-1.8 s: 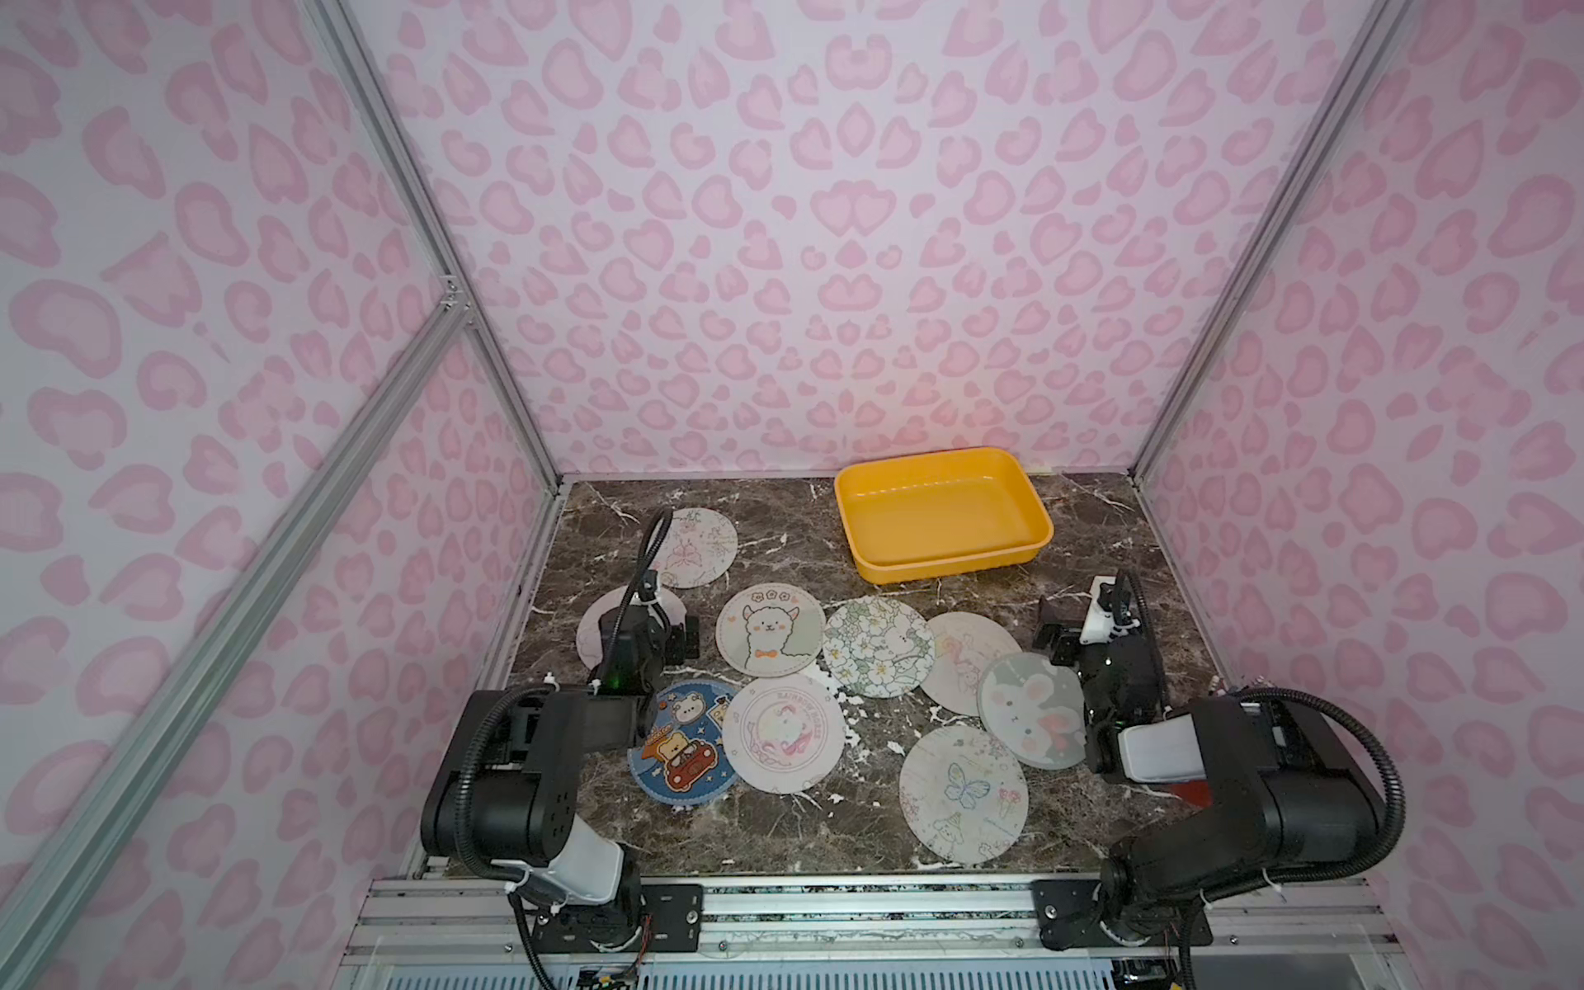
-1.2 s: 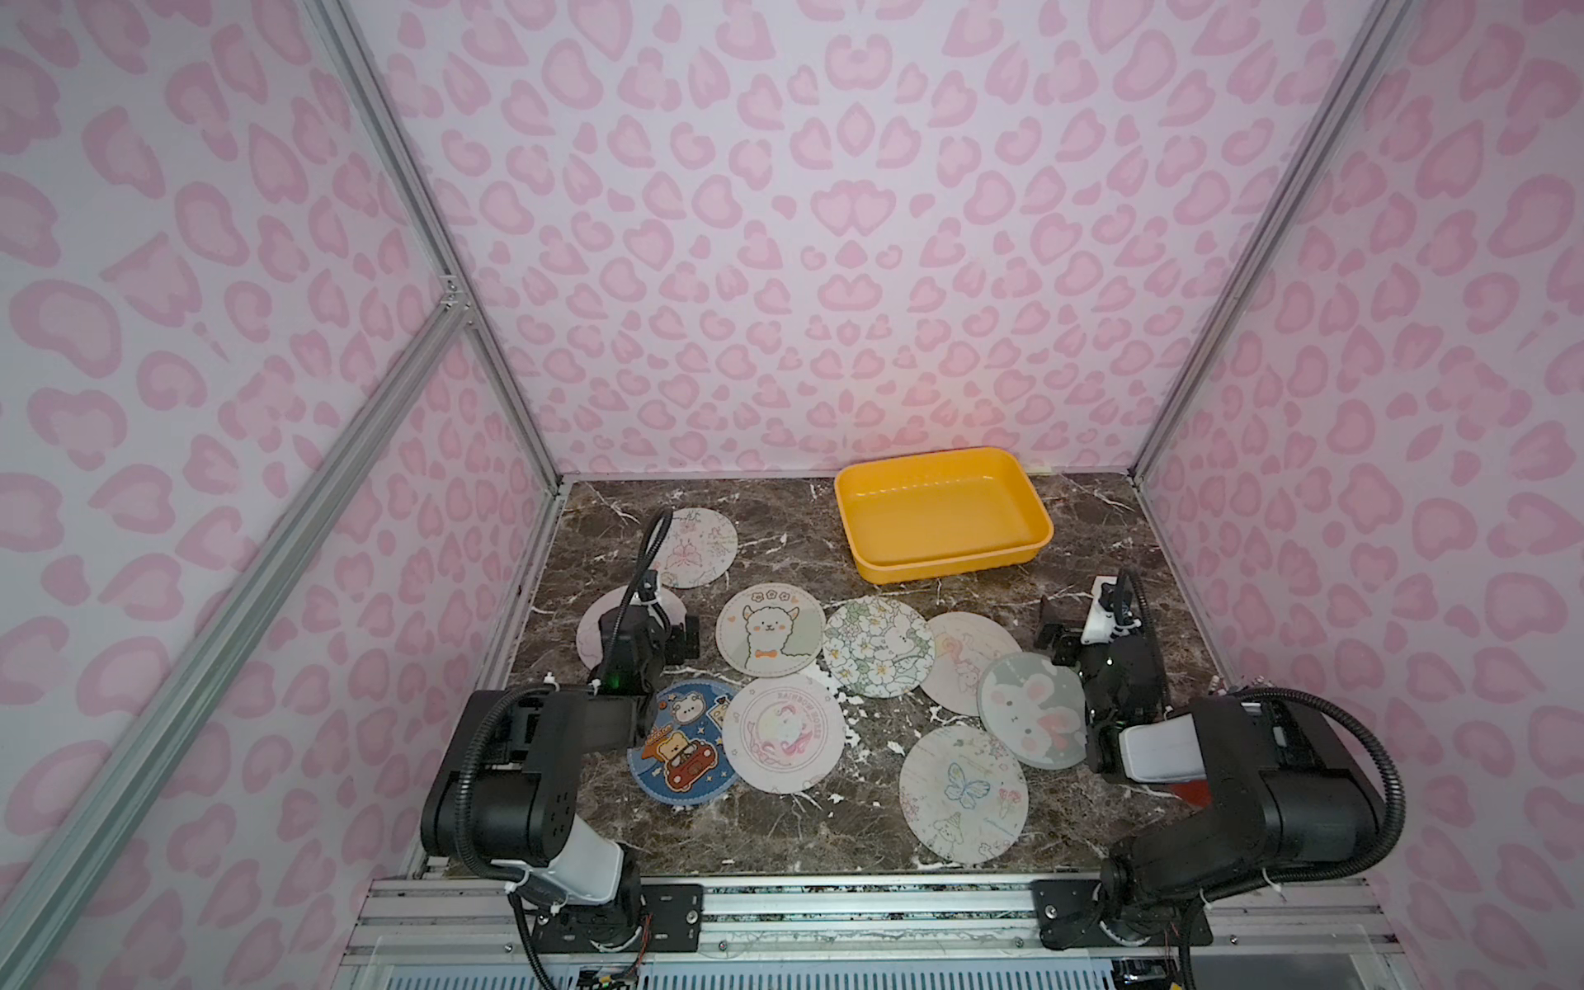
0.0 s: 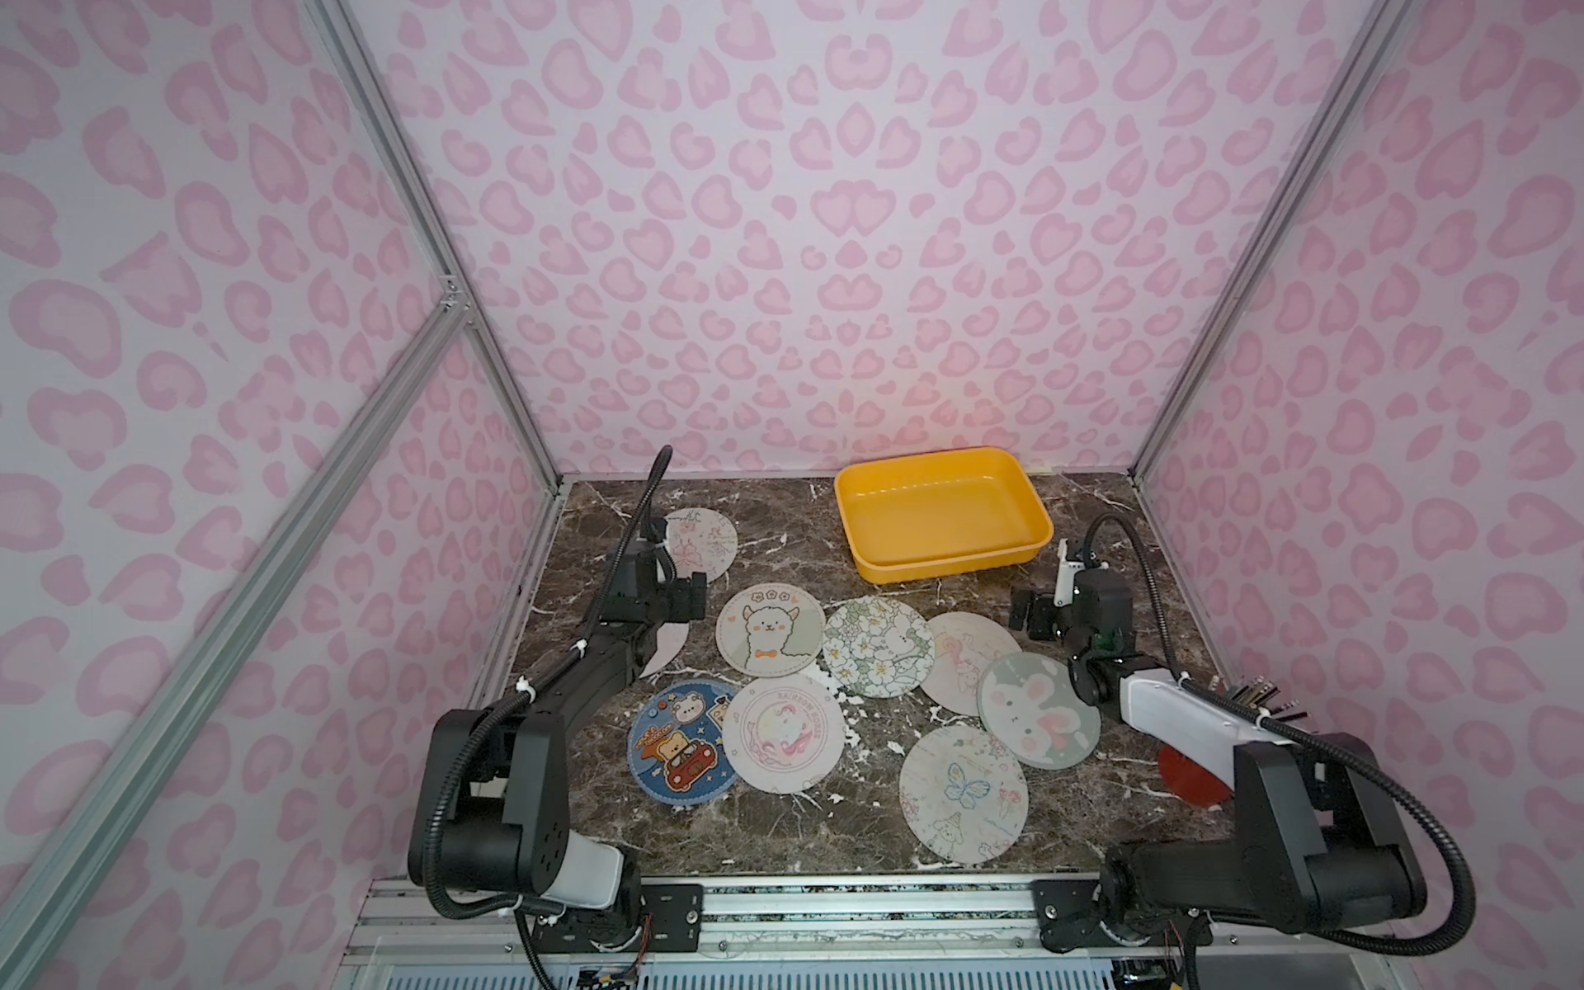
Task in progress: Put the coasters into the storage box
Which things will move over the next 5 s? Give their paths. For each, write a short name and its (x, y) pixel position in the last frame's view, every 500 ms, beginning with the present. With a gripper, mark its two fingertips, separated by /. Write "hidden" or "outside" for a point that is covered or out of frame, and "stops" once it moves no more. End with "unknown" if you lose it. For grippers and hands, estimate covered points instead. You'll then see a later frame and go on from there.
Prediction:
white butterfly coaster: (963, 792) (963, 792) (956, 792) (945, 792) (935, 792) stops
robot's left gripper: (643, 576)/(701, 579) (717, 609)/(776, 617) (779, 668)/(837, 685) (800, 707)/(857, 728) (830, 736)/(878, 757) (864, 761)/(898, 779) (871, 759)/(900, 773) (875, 758)/(898, 769) (875, 758)/(898, 769) (876, 759)/(899, 770) (863, 750)/(895, 765)
robot's right gripper: (1016, 589)/(1078, 594) (963, 672)/(1021, 680) (976, 762)/(1036, 788) (961, 765)/(1016, 791) (952, 779)/(1011, 796) (958, 786)/(1013, 802) (954, 789)/(1000, 804) (958, 796)/(990, 807) (983, 809)/(994, 812) (967, 801)/(984, 808) (975, 781)/(977, 782)

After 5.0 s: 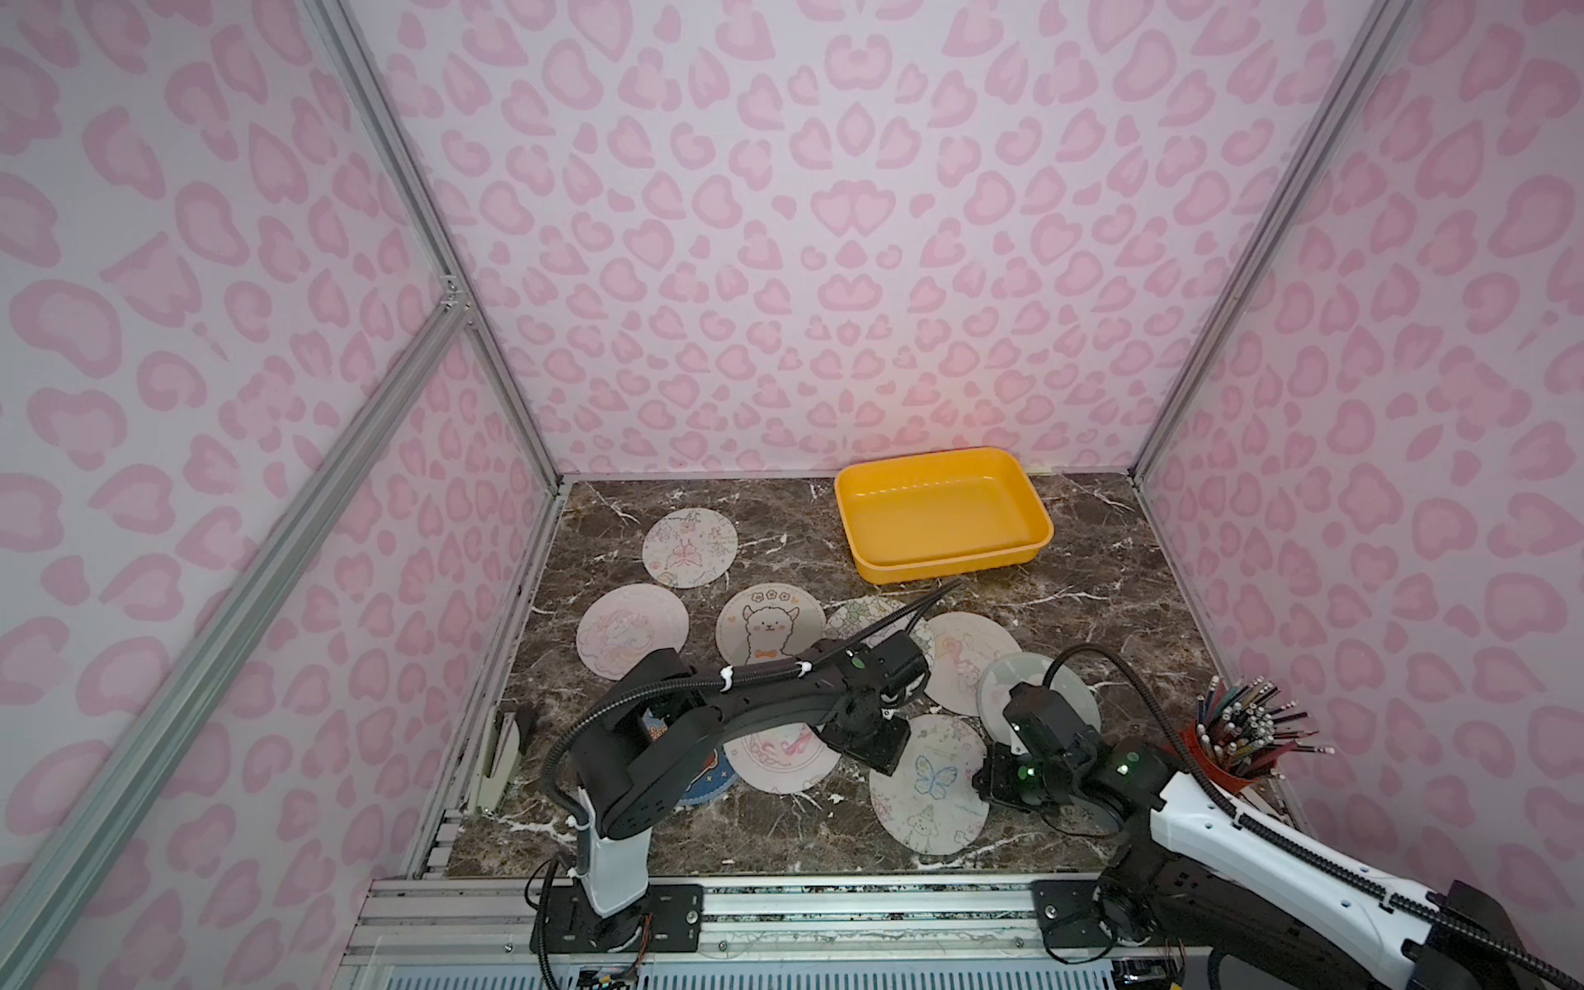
white butterfly coaster: (931, 785) (933, 657) (926, 542) (889, 499) (902, 525) stops
robot's left gripper: (863, 750)/(895, 765) (826, 685)/(880, 701) (790, 670)/(852, 681) (768, 671)/(831, 680) (763, 673)/(825, 681) (755, 673)/(818, 681) (766, 668)/(827, 674) (816, 660)/(864, 665) stops
robot's right gripper: (975, 781)/(977, 782) (958, 669)/(960, 670) (941, 530)/(943, 531) (894, 487)/(896, 487) (928, 514)/(929, 515) (933, 513)/(968, 518) (946, 559)/(986, 565) (937, 627)/(976, 633) (925, 634)/(959, 639) (915, 644)/(946, 649) (905, 642)/(933, 645)

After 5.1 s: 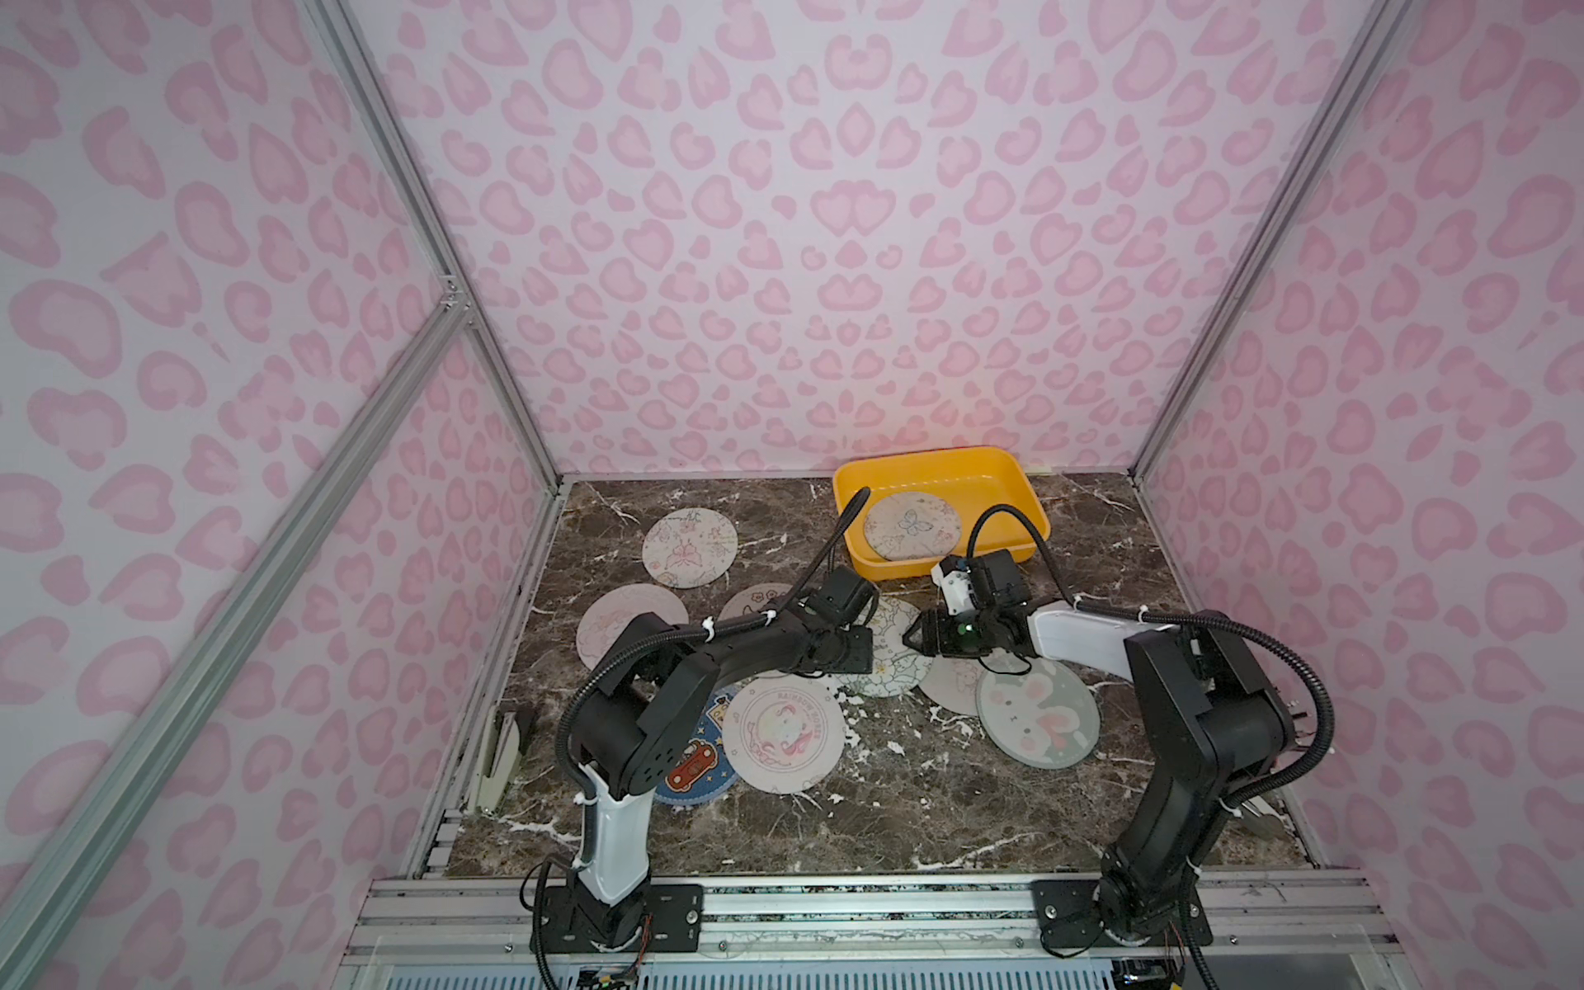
green and white floral coaster: (876, 646) (876, 646) (890, 637) (898, 588) (891, 527) (888, 508) (899, 516) (911, 521) stops
robot's left gripper: (827, 658)/(866, 658) (828, 656)/(867, 656) (818, 664)/(864, 664) (804, 652)/(861, 650) (791, 657)/(851, 654) (782, 659)/(842, 656) (778, 660)/(838, 657) (776, 661)/(836, 658) (779, 659)/(839, 656) (805, 660)/(865, 664) (813, 664)/(872, 670)
robot's right gripper: (903, 642)/(930, 645) (914, 649)/(923, 650) (921, 632)/(923, 633) (927, 589)/(929, 589) (913, 523)/(915, 523) (903, 501)/(904, 501) (924, 512)/(926, 512) (939, 517)/(960, 518) (957, 536)/(1000, 539) (1011, 609)/(1064, 630) (1044, 642)/(1085, 666)

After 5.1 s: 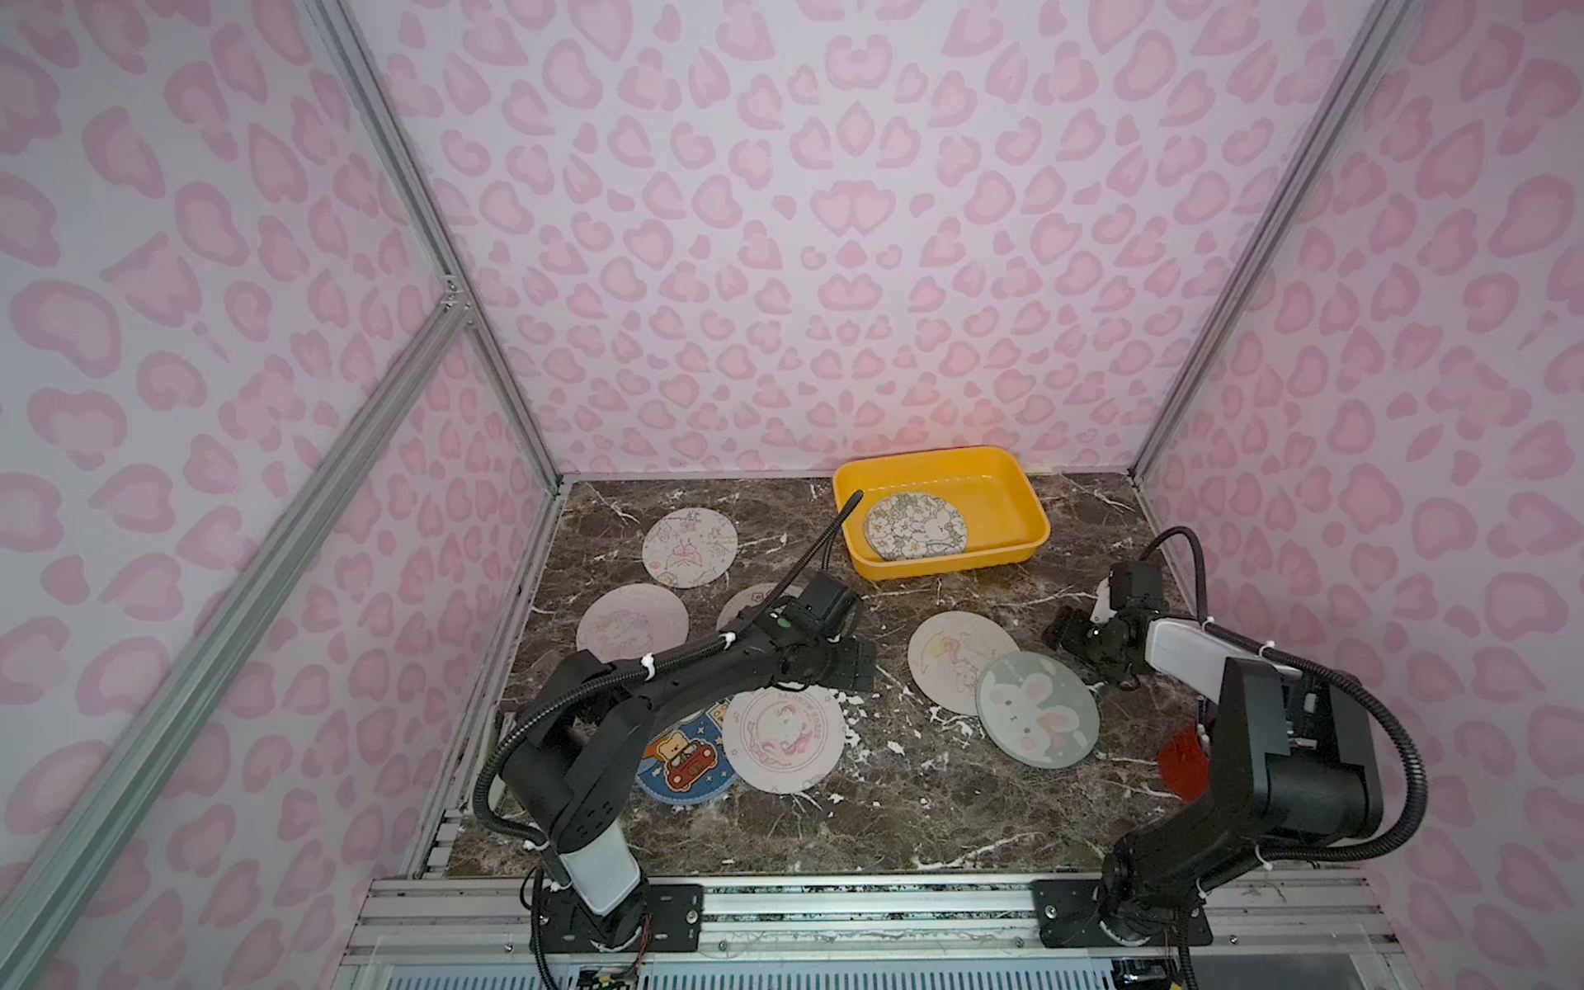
green bunny coaster: (1037, 710) (1015, 724) (976, 741) (955, 745) (933, 750) (933, 750) (928, 747) (931, 751) (936, 744) (954, 681) (955, 611)
robot's left gripper: (812, 665)/(871, 672) (813, 669)/(872, 676) (811, 682)/(870, 691) (836, 707)/(892, 721) (855, 721)/(898, 734) (865, 724)/(903, 736) (872, 726)/(906, 736) (872, 726)/(906, 737) (868, 726)/(908, 739) (848, 703)/(898, 715) (821, 689)/(878, 697)
robot's right gripper: (1044, 640)/(1084, 664) (1022, 661)/(1065, 684) (976, 706)/(1020, 729) (964, 739)/(1014, 760) (974, 759)/(1020, 776) (962, 752)/(1000, 765) (962, 751)/(991, 761) (972, 755)/(986, 759) (982, 754)/(984, 755) (978, 693)/(979, 694) (965, 608)/(967, 609)

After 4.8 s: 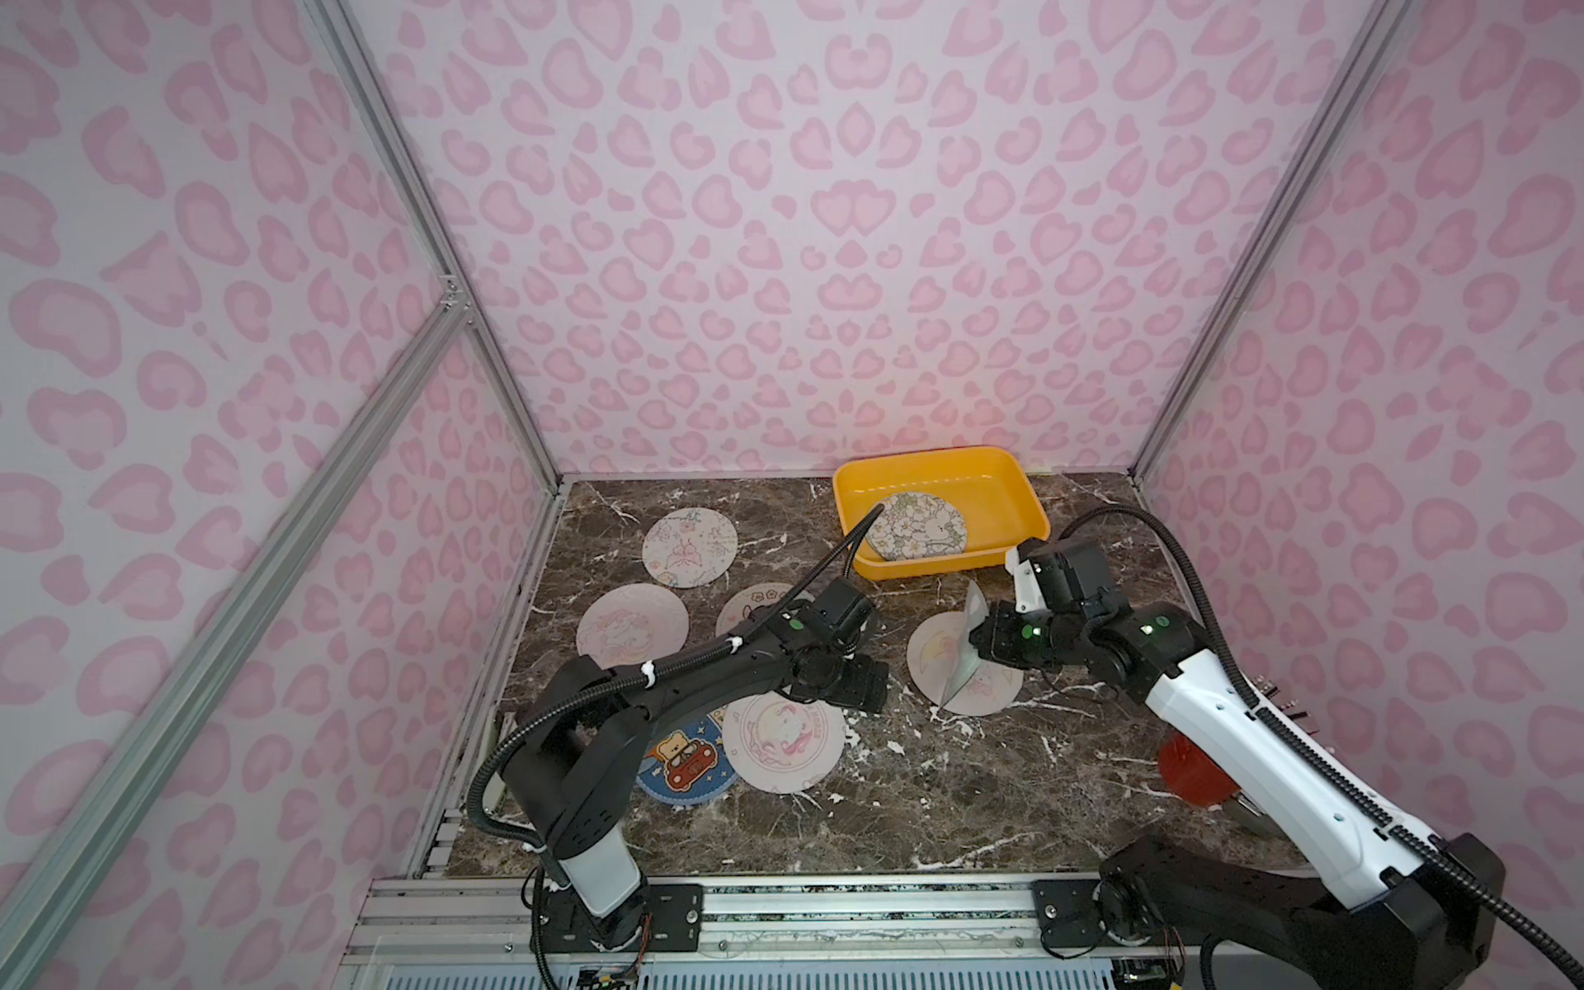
green bunny coaster: (965, 643) (940, 563) (912, 501) (894, 504) (902, 516) (913, 525) stops
pale peach coaster: (965, 663) (965, 663) (965, 663) (965, 663) (965, 663) (965, 663) (965, 663) (965, 663) (949, 674) (931, 687) (923, 695)
robot's left gripper: (831, 690)/(885, 700) (805, 692)/(863, 698) (795, 688)/(855, 692) (792, 689)/(852, 693) (792, 690)/(852, 694) (796, 683)/(857, 686) (822, 676)/(882, 683) (849, 672)/(907, 680) stops
robot's right gripper: (972, 637)/(974, 637) (951, 560)/(953, 560) (919, 493)/(921, 493) (902, 491)/(903, 491) (935, 517)/(947, 519) (952, 522)/(989, 524) (978, 609)/(1024, 617) (980, 629)/(1023, 640) (952, 638)/(994, 642) (936, 659)/(977, 663) (966, 700)/(1003, 709)

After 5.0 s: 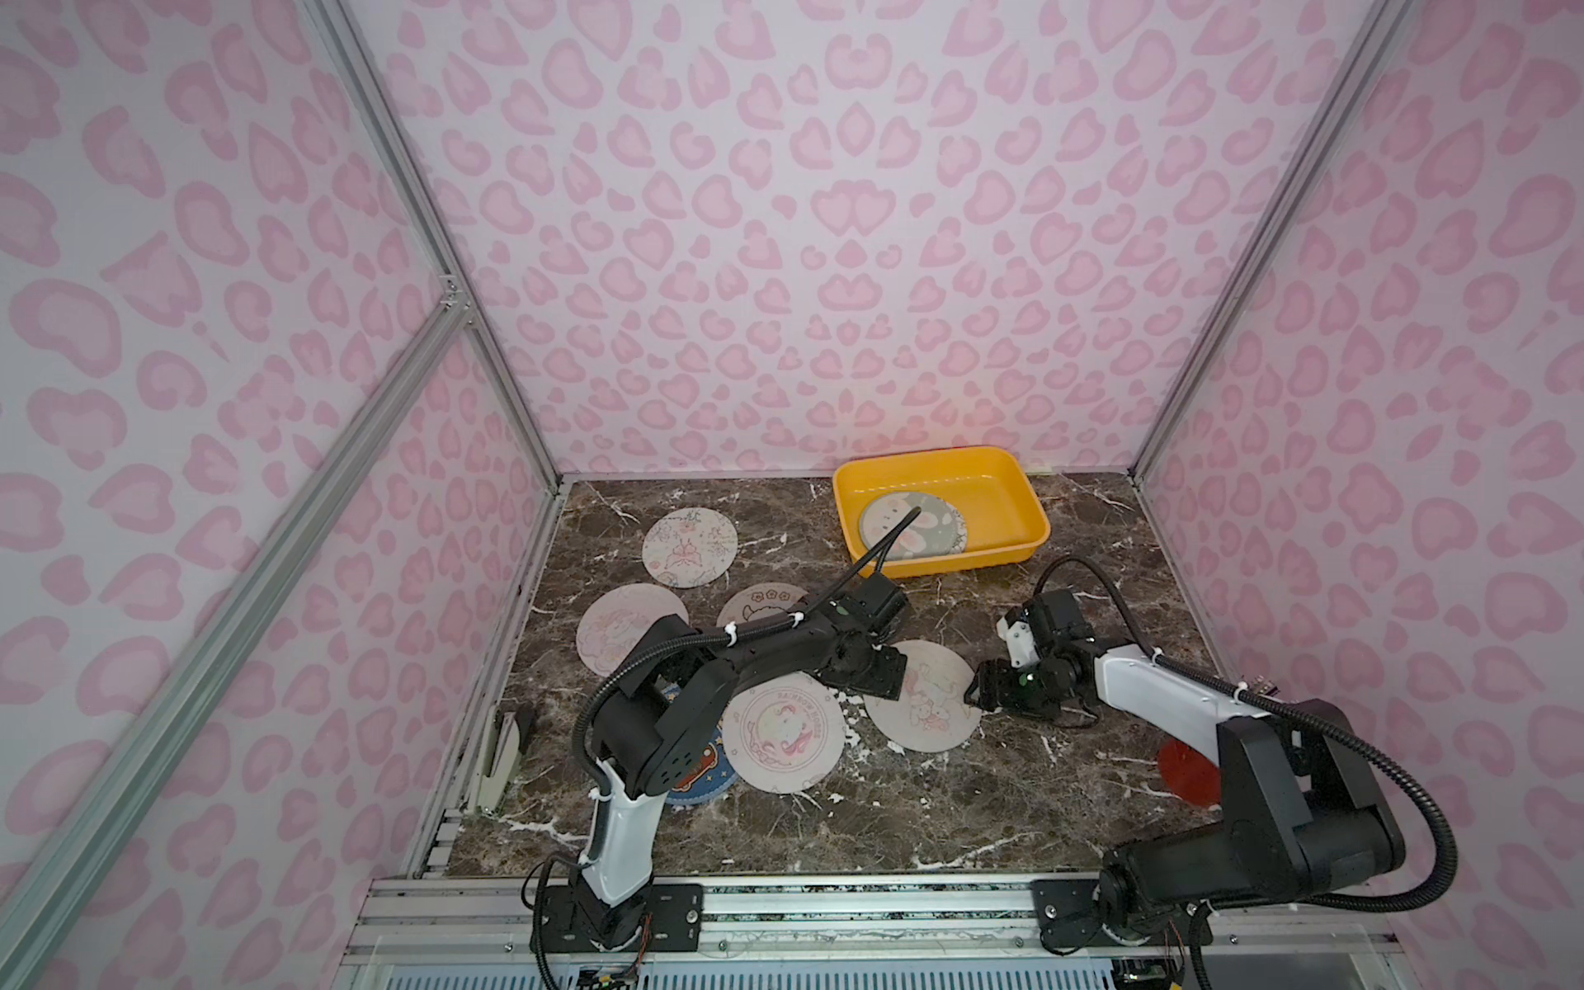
pale peach coaster: (923, 695) (923, 695) (923, 695) (927, 691) (936, 680) (952, 655) (958, 573) (915, 508) (904, 506) (901, 520) (906, 525)
robot's left gripper: (856, 680)/(899, 689) (865, 681)/(903, 690) (864, 683)/(902, 692) (865, 683)/(902, 691) (865, 685)/(904, 694) (850, 670)/(899, 676) (828, 671)/(882, 675) (808, 678)/(866, 680) (794, 681)/(853, 682) (792, 679)/(850, 680) (780, 682)/(840, 682)
robot's right gripper: (966, 700)/(1003, 709) (966, 699)/(994, 706) (961, 696)/(980, 701) (970, 700)/(973, 701) (973, 696)/(975, 697) (980, 646)/(982, 647) (978, 561)/(980, 562) (930, 484)/(931, 484) (893, 484)/(894, 484) (933, 516)/(934, 516) (937, 510)/(968, 512)

